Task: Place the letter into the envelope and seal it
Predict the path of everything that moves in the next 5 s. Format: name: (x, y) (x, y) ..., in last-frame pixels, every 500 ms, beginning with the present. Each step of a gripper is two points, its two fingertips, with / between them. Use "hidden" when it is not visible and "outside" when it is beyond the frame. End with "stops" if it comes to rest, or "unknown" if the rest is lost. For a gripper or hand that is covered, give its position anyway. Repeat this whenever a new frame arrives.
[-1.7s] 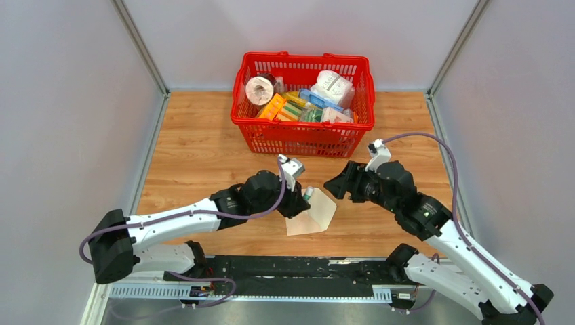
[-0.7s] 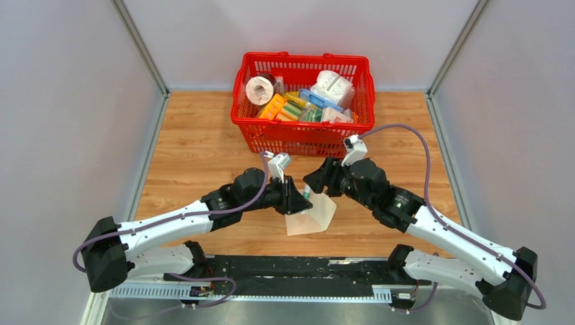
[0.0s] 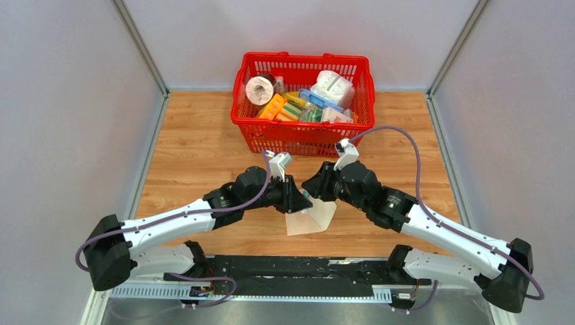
green and white glue stick: (305, 199) (311, 197) (305, 198) (292, 195) (271, 182) (269, 185) (271, 187) (272, 187) (272, 186) (272, 183) (271, 172)
robot's left gripper: (309, 202)/(311, 203) (315, 200)/(317, 201) (316, 209)/(318, 210) (293, 197)/(296, 198) (272, 186)/(275, 186) (271, 187)/(274, 188) (273, 189)/(276, 190) (274, 189)/(277, 190) (275, 189)/(278, 189) (274, 186)/(277, 186) (277, 171)/(279, 170)
robot's right gripper: (303, 184)/(308, 184) (311, 179)/(315, 179) (328, 170)/(332, 171) (360, 186)/(364, 188) (364, 192)/(368, 194) (359, 191)/(367, 195) (358, 190)/(366, 194) (357, 189)/(366, 194) (357, 189)/(367, 193) (350, 184)/(359, 188) (300, 183)/(309, 179)

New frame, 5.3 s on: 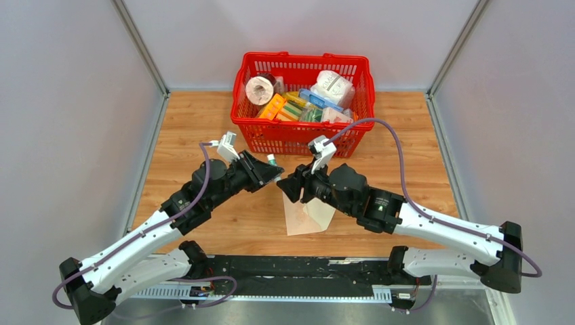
robot's left gripper: (280, 169)/(282, 168) (283, 170)/(285, 169) (282, 168)/(284, 167) (277, 167)/(281, 165) (278, 165)/(283, 163) (284, 165)/(284, 165) (291, 166)/(292, 167) (291, 166)/(292, 168) (280, 154)/(281, 154) (280, 154)/(281, 154) (281, 165)/(282, 165)
robot's right gripper: (278, 182)/(288, 176) (275, 180)/(281, 177) (277, 177)/(279, 177) (278, 178)/(280, 177) (276, 180)/(279, 178) (277, 179)/(280, 178) (282, 181)/(284, 179) (280, 185)/(286, 174) (276, 173)/(292, 165) (274, 168)/(278, 166) (277, 180)/(279, 177)

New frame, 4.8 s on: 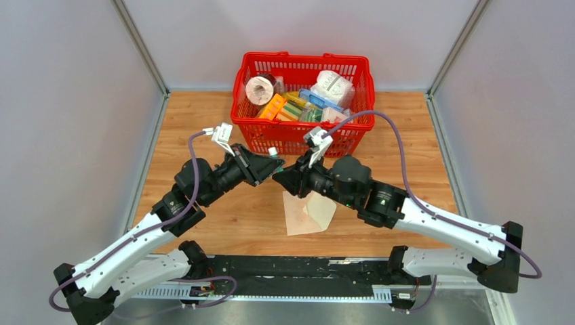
green and white glue stick: (276, 162) (274, 172) (275, 159) (278, 152) (282, 156) (278, 160) (274, 155) (270, 148) (268, 146) (268, 148) (271, 150)
robot's left gripper: (280, 158)/(282, 158) (280, 170)/(280, 172) (273, 151)/(274, 152) (283, 151)/(285, 152) (288, 154)/(289, 155) (287, 158)/(287, 160) (273, 144)/(274, 144) stops
robot's right gripper: (276, 173)/(279, 171) (274, 188)/(274, 185) (275, 180)/(287, 170) (274, 167)/(282, 162) (277, 172)/(281, 168) (262, 182)/(265, 174) (271, 174)/(288, 164) (267, 163)/(282, 157) (278, 163)/(280, 161) (262, 173)/(275, 165) (266, 163)/(271, 160)

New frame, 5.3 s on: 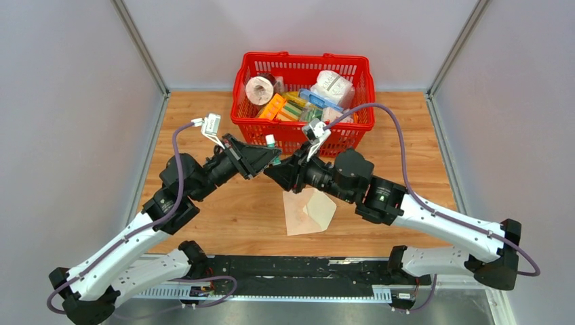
robot's left gripper: (279, 148)/(280, 149) (282, 156)/(283, 158) (272, 141)/(273, 142) (275, 140)/(277, 140) (282, 146)/(283, 147) (287, 150)/(288, 152) (276, 139)/(277, 139) (278, 138)/(279, 138) (284, 146)/(285, 146) (285, 158)/(285, 160) (279, 145)/(280, 146)
robot's right gripper: (266, 168)/(270, 165) (267, 183)/(267, 174) (260, 176)/(279, 161) (269, 158)/(277, 155) (272, 168)/(275, 164) (268, 181)/(271, 171) (269, 171)/(288, 158) (272, 155)/(281, 150) (274, 166)/(278, 162) (266, 183)/(268, 175) (273, 176)/(289, 163)

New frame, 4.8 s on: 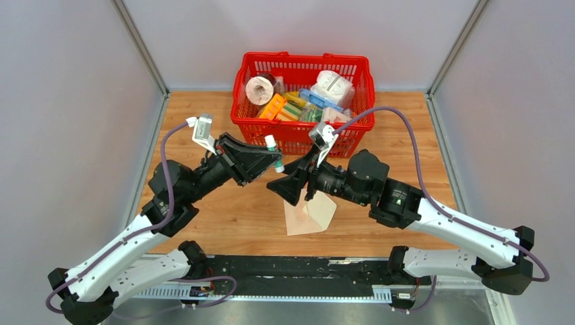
green and white glue stick: (274, 154) (275, 149) (277, 146) (280, 147) (287, 151) (303, 160) (321, 183) (318, 206) (315, 212) (312, 217) (311, 218)
robot's left gripper: (281, 150)/(282, 151) (282, 144)/(283, 145) (283, 145)/(284, 145) (285, 146)/(286, 146) (286, 150)/(290, 151) (271, 161)/(279, 169) (301, 187)/(305, 207) (311, 198)/(309, 215) (311, 212)/(307, 228) (311, 210)/(309, 226) (312, 209)/(311, 222)
robot's right gripper: (268, 184)/(280, 169) (271, 170)/(289, 157) (272, 159)/(287, 151) (278, 157)/(283, 155) (285, 162)/(290, 160) (302, 172)/(306, 170) (323, 201)/(326, 200) (321, 219)/(325, 218) (319, 227)/(322, 226) (319, 230)/(321, 229) (318, 233)/(320, 232)

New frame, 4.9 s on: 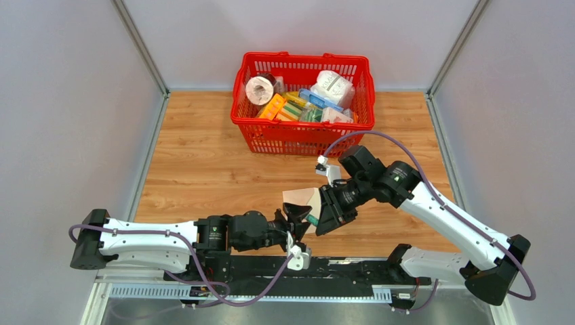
robot's left gripper: (312, 209)/(311, 223) (311, 214)/(310, 219) (312, 211)/(312, 216) (311, 198)/(314, 202) (312, 199)/(315, 203) (311, 195)/(313, 199) (312, 197)/(314, 201) (307, 197)/(313, 209) (284, 211)/(289, 212) (294, 219)/(295, 218) (291, 221)/(291, 221)
robot's right gripper: (318, 233)/(321, 232) (316, 233)/(319, 232) (313, 217)/(326, 213) (317, 195)/(331, 194) (310, 194)/(319, 194) (309, 196)/(318, 195) (309, 198)/(313, 197) (327, 184)/(332, 184) (329, 194)/(333, 193) (312, 204)/(317, 203) (303, 208)/(307, 207)

